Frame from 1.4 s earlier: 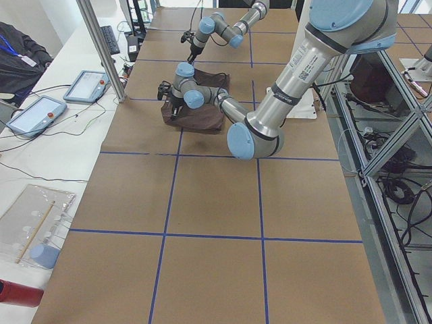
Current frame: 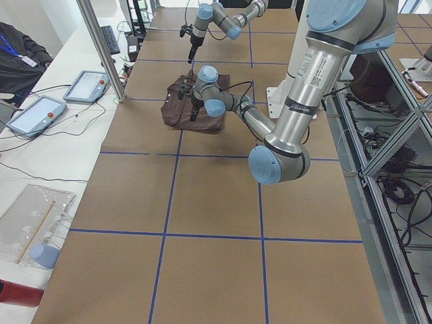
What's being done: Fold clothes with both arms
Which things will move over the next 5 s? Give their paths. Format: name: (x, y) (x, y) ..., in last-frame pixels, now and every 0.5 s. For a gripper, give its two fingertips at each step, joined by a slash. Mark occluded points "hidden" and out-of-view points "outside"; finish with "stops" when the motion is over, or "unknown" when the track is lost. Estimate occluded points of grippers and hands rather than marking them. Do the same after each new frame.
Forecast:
dark brown shirt: (196, 102) (196, 102) (196, 102) (195, 102) (193, 104) (191, 106) (183, 110) (175, 114) stops
robot's left gripper: (191, 121)/(195, 107) (206, 129)/(207, 119) (212, 131)/(213, 123) (217, 131)/(217, 124) (217, 126)/(217, 126) (190, 133)/(190, 133) (154, 134)/(154, 134) (139, 143)/(142, 139) (143, 150)/(152, 138) (146, 148)/(155, 136) (147, 149)/(156, 137)
robot's right gripper: (189, 63)/(193, 55) (189, 62)/(193, 55) (189, 62)/(192, 54) (189, 62)/(192, 54) (189, 62)/(192, 54) (189, 62)/(192, 54) (189, 62)/(193, 54) (191, 65)/(194, 58) (189, 76)/(193, 69) (183, 84)/(186, 79) (181, 90)/(183, 85)

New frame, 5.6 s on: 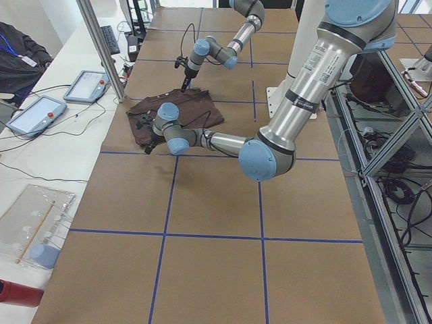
dark brown shirt: (174, 115) (174, 115) (175, 114) (184, 106) (192, 98) (197, 94) (199, 93) stops
robot's right gripper: (182, 92)/(184, 87) (182, 93)/(185, 88) (183, 91)/(184, 91) (185, 89)/(185, 89) (205, 80)/(206, 80) (220, 73)/(220, 72) (224, 74)/(224, 69) (235, 81)/(233, 73) (237, 82)/(235, 78) stops

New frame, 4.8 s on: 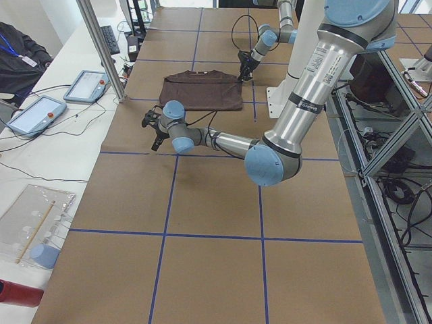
robot's right gripper: (239, 83)/(238, 80) (239, 82)/(238, 80) (238, 80)/(237, 80) (238, 79)/(238, 79) (239, 80)/(238, 77) (240, 80)/(239, 78) (241, 82)/(239, 79) (240, 82)/(239, 79) (239, 81)/(239, 79) (236, 78)/(236, 78) (239, 74)/(239, 74)

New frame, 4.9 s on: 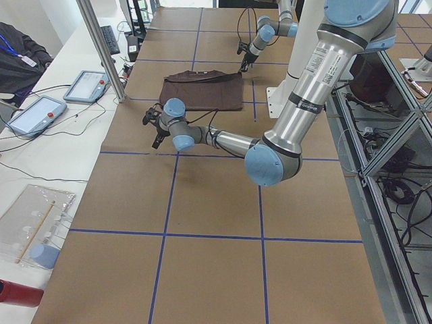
robot's left gripper: (156, 147)/(164, 133) (156, 147)/(164, 134) (156, 146)/(164, 133) (158, 141)/(165, 127) (187, 125)/(190, 110) (225, 114)/(223, 99) (241, 109)/(238, 100) (242, 110)/(239, 100) (242, 110)/(239, 100) (243, 109)/(240, 99) (243, 106)/(241, 101)
robot's right gripper: (238, 74)/(238, 74) (242, 75)/(242, 74) (242, 74)/(243, 71) (231, 66)/(232, 59) (228, 62)/(229, 57) stops

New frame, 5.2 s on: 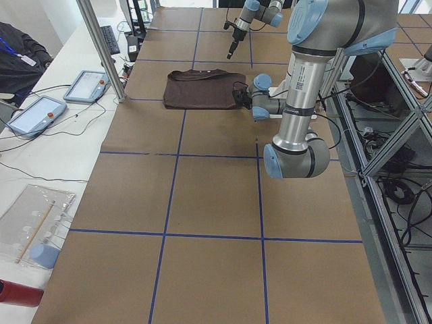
robot's right gripper: (228, 59)/(230, 56) (226, 61)/(229, 58) (222, 67)/(226, 63) (221, 70)/(225, 65) (227, 74)/(231, 69) (231, 76)/(234, 72) (233, 77)/(236, 73) (233, 77)/(237, 74) (234, 77)/(236, 75) (235, 76)/(235, 76) (234, 76)/(236, 72)

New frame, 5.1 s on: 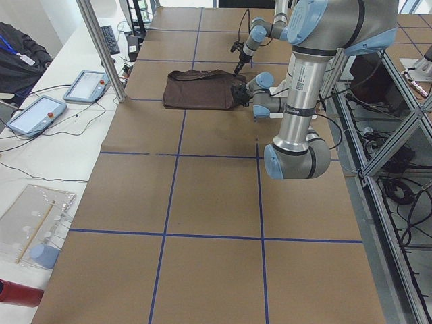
dark brown shirt: (205, 90) (205, 90) (205, 90) (205, 90) (205, 90) (205, 90) (206, 89) (207, 88) (209, 88) (215, 90) (222, 91)
robot's left gripper: (237, 100)/(237, 100) (237, 100)/(237, 100) (237, 100)/(237, 100) (237, 100)/(237, 99) (237, 99)/(237, 98) (237, 98)/(237, 98) (237, 97)/(237, 97) (240, 93)/(240, 93) (243, 88)/(243, 88) (252, 75)/(252, 75) (255, 77)/(255, 77)
robot's right gripper: (234, 76)/(237, 71) (235, 77)/(239, 70) (236, 79)/(240, 72) (236, 79)/(240, 73) (236, 79)/(239, 75) (237, 77)/(237, 76) (236, 76)/(237, 76) (236, 73)/(236, 73) (239, 65)/(239, 65) (246, 53)/(246, 53) (249, 52)/(249, 52)

